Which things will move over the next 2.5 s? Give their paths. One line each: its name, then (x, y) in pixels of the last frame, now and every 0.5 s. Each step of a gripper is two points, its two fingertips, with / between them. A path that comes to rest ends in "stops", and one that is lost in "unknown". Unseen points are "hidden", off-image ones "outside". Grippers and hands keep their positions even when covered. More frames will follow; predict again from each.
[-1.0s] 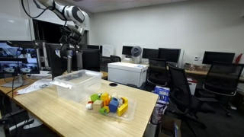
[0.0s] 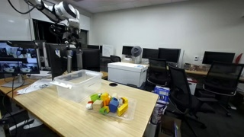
gripper: (69, 47)/(78, 53) (84, 49)/(90, 50) (83, 53)/(85, 52) (80, 55)/(81, 55) (81, 55)/(78, 55) (84, 54)/(77, 55)

